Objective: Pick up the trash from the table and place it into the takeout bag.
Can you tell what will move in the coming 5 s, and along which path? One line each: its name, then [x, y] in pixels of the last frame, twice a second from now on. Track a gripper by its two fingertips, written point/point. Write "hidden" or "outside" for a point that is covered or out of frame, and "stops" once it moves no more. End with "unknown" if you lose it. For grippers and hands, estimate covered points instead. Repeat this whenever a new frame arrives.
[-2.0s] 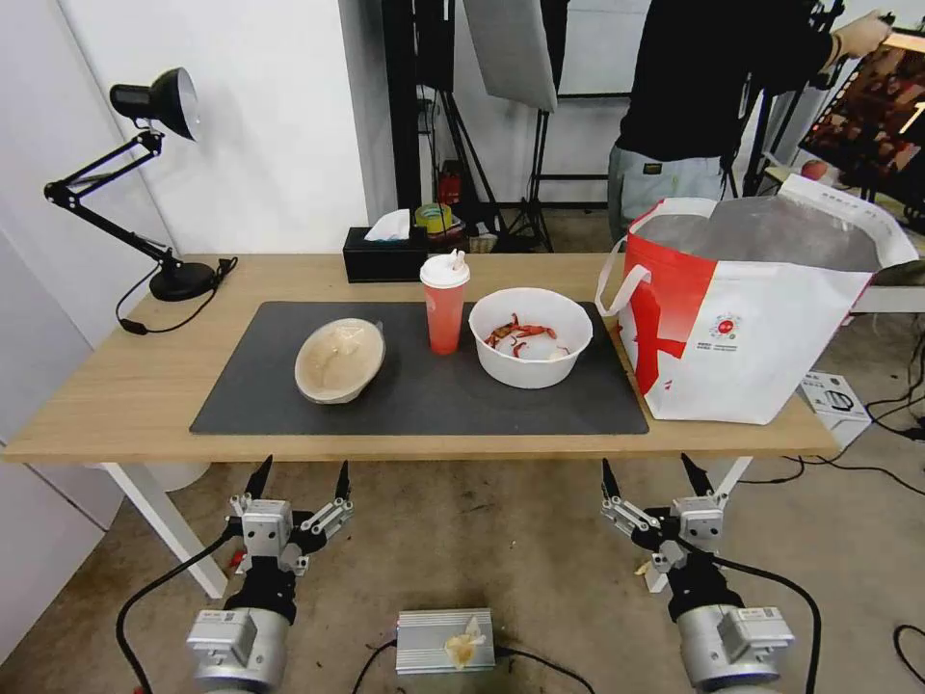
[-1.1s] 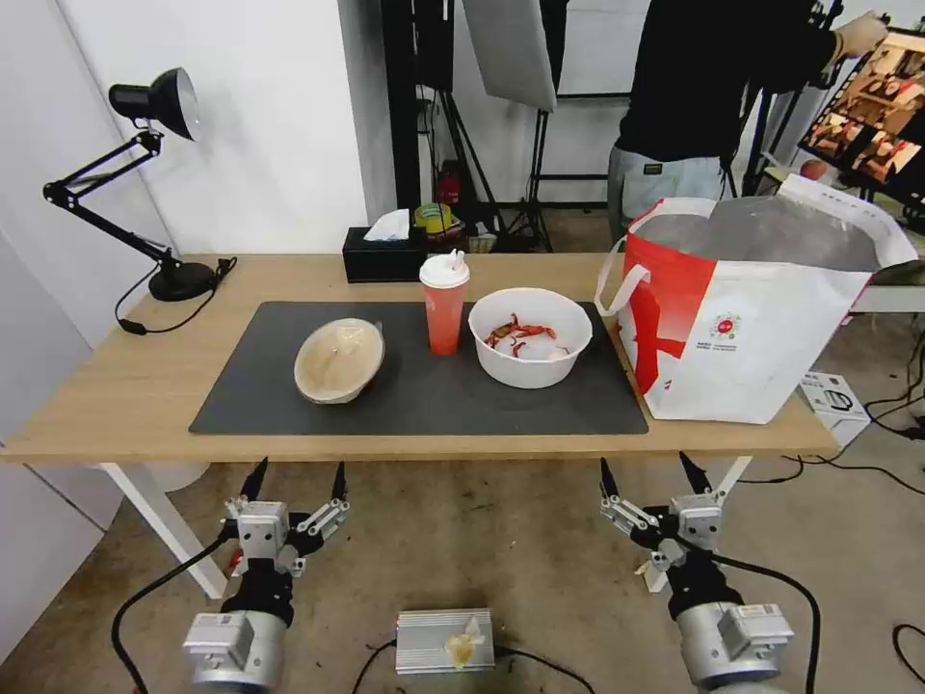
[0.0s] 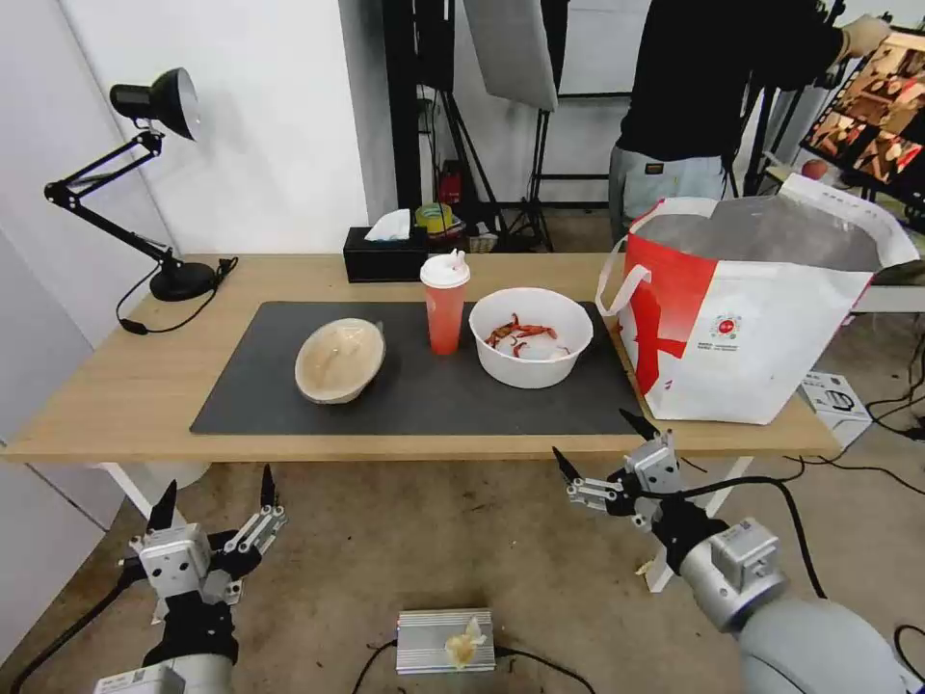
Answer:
robot's left gripper: [172, 490]/[269, 470] [192, 486]/[285, 468] [196, 486]/[289, 468] [200, 488]/[292, 470] [202, 488]/[293, 471] [202, 488]/[292, 470] [210, 489]/[299, 472] stops
robot's right gripper: [623, 412]/[555, 449] [620, 371]/[554, 414] [606, 334]/[544, 382] [578, 298]/[527, 349] [559, 297]/[517, 349] [551, 295]/[514, 347] [539, 304]/[509, 356] [533, 308]/[507, 359] [531, 311]/[507, 361] [524, 317]/[503, 367] [521, 326]/[502, 375]

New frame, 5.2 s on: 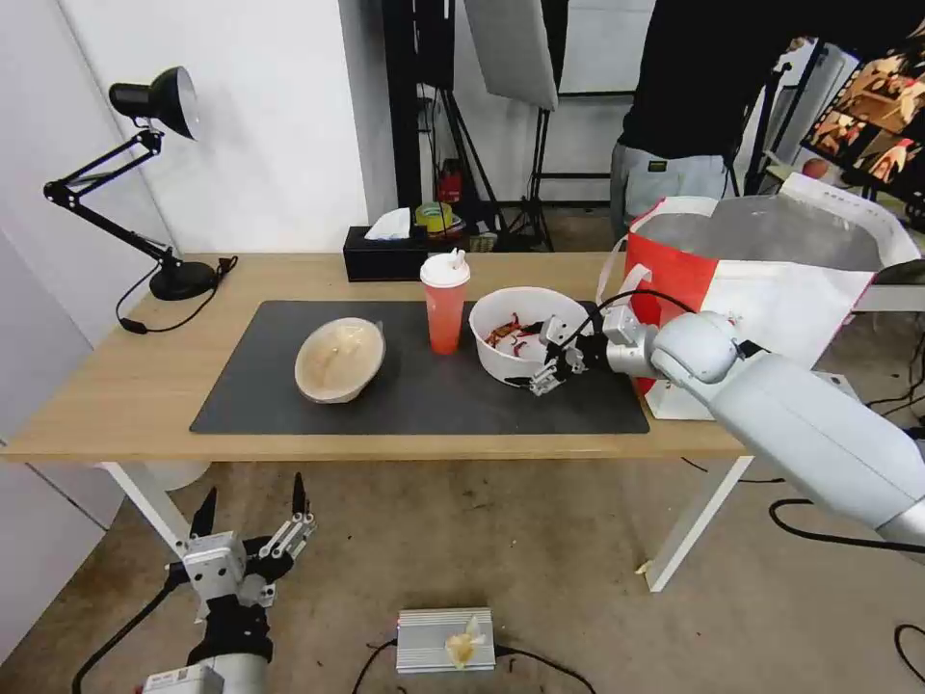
white plastic bowl with food scraps: [530, 337] [530, 337] [527, 334] [525, 330] [537, 324] [555, 326] [542, 329] [536, 336] [541, 344] [548, 342] [557, 327]
robot's right gripper: [525, 331]/[508, 380] [535, 331]/[518, 379] [539, 330]/[522, 377] [536, 339]/[522, 378] [529, 349]/[524, 362] [525, 349]/[525, 349] [512, 348]/[512, 348] [501, 363]/[500, 363] [512, 374]/[512, 374] [513, 383]/[513, 384] [525, 370]/[525, 371]

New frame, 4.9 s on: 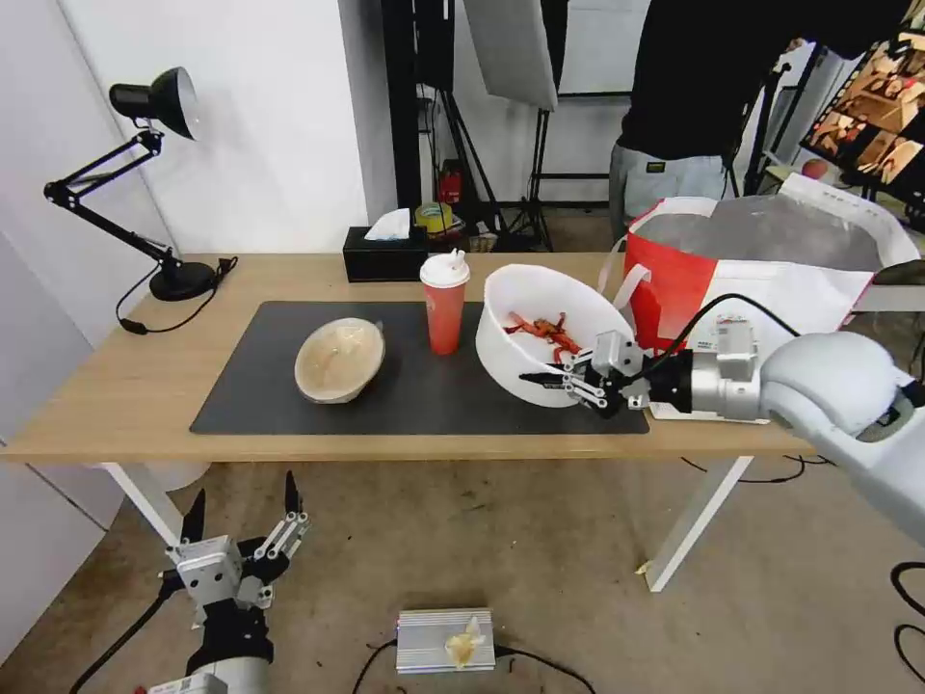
white plastic bowl with food scraps: [554, 335] [571, 295] [588, 218] [612, 158] [643, 121] [666, 145] [675, 176] [674, 198] [672, 220] [660, 251] hidden
red and white takeout bag: [749, 301] [749, 301] [749, 301] [749, 301] [749, 301] [749, 301] [749, 301] [738, 297] [727, 293] [711, 289] [745, 299]
robot's right gripper: [523, 376]/[523, 376] [544, 334]/[544, 334] [562, 258]/[562, 258] [592, 168]/[591, 169] [619, 139]/[619, 139] [642, 159]/[642, 159] [655, 187]/[655, 187] [666, 210]/[665, 210] [656, 208]/[649, 213] [667, 203]/[636, 225] [685, 199]/[642, 231]

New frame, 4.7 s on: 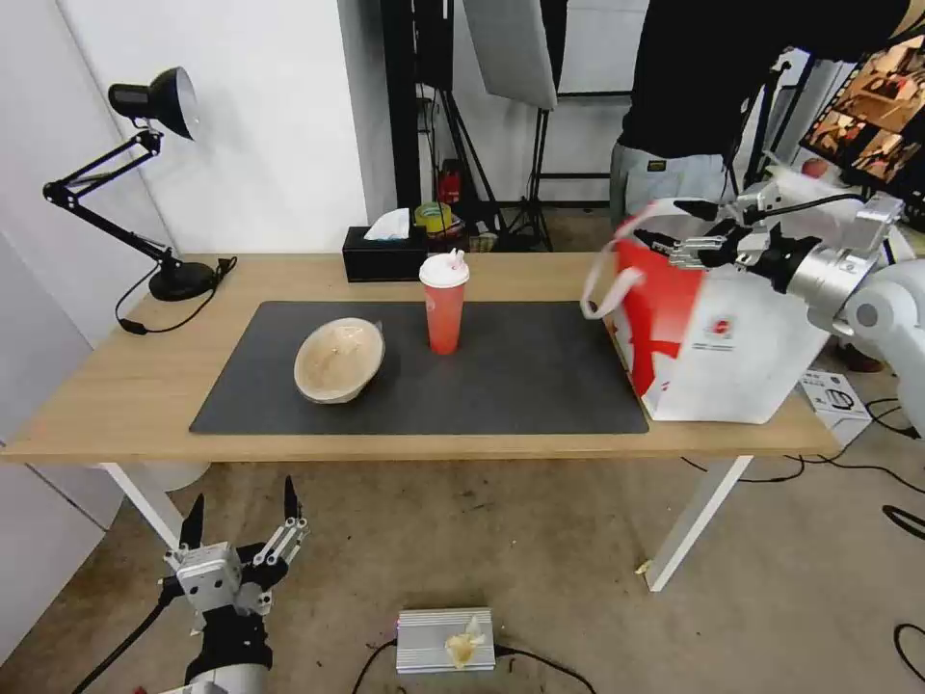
robot's left gripper: [200, 503]/[290, 481] [199, 503]/[290, 481] [195, 502]/[288, 480] [191, 499]/[284, 477] stops
robot's right gripper: [679, 203]/[638, 232] [690, 194]/[645, 226] [700, 179]/[652, 213] [678, 183]/[619, 226] [664, 234]/[584, 273] [672, 323]/[583, 342] [677, 416]/[591, 426] [680, 448]/[596, 457] [672, 466]/[591, 475] [590, 400]/[521, 432] [546, 369]/[483, 409]

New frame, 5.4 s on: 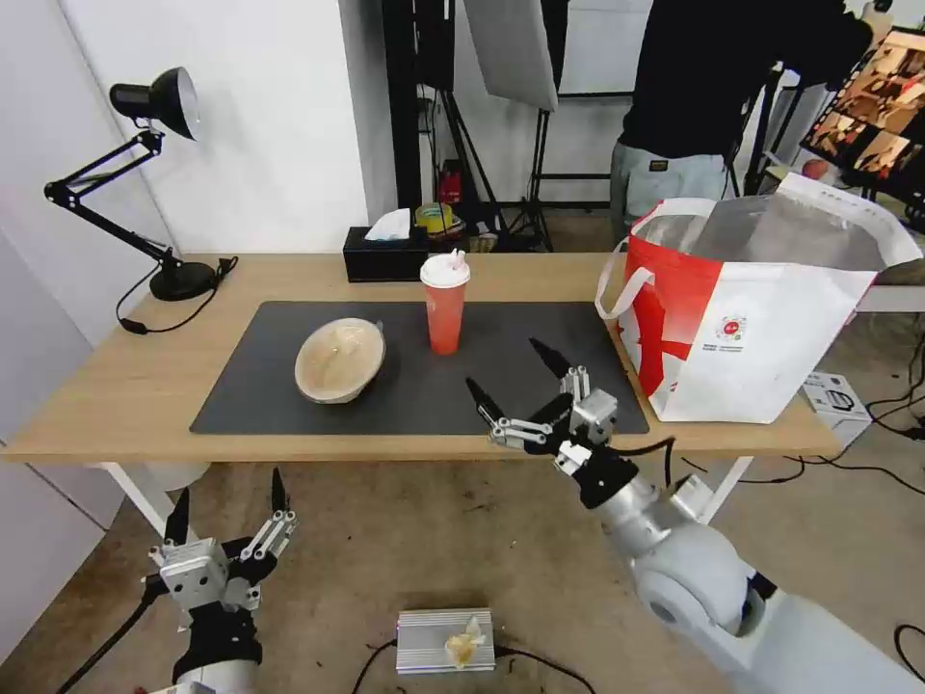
robot's left gripper: [185, 497]/[278, 474] [187, 499]/[280, 476] [189, 501]/[282, 478] [196, 504]/[288, 482] [197, 508]/[288, 486] [197, 510]/[288, 488] [181, 517]/[274, 491] [180, 519]/[273, 492] [179, 522]/[272, 495] [168, 530]/[263, 501] [170, 532]/[264, 503]
robot's right gripper: [531, 340]/[469, 378] [524, 330]/[463, 365] [516, 326]/[457, 358] [515, 333]/[454, 360] [509, 332]/[449, 350] [494, 323]/[434, 341] [462, 299]/[403, 314] [476, 301]/[418, 315] [470, 299]/[413, 310] [473, 289]/[416, 299] [469, 290]/[413, 299]

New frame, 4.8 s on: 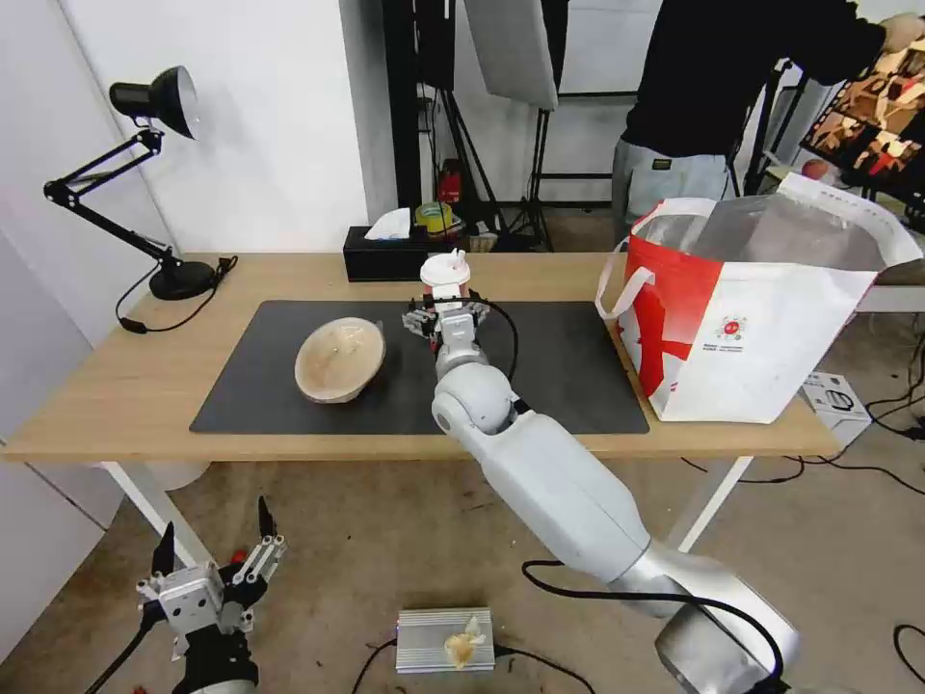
red cup with white lid: [445, 301] [445, 301] [445, 301] [445, 301] [445, 301] [455, 291] [471, 275] [487, 259] [532, 221] [575, 171] [624, 130]
robot's left gripper: [170, 531]/[263, 502] [174, 533]/[266, 504] [172, 534]/[265, 504] [173, 532]/[267, 502] [177, 531]/[270, 501] [186, 526]/[278, 498] [181, 526]/[274, 499] [169, 530]/[263, 499] [168, 531]/[263, 500] [159, 525]/[256, 494] [157, 516]/[256, 488]
robot's right gripper: [470, 290]/[414, 299] [468, 294]/[413, 301] [473, 292]/[419, 298] [478, 294]/[426, 300] [476, 295]/[424, 301] [469, 295]/[431, 299] [454, 293]/[442, 294] [487, 260]/[485, 261] [532, 223]/[530, 224] [575, 173]/[573, 173] [624, 132]/[623, 132]

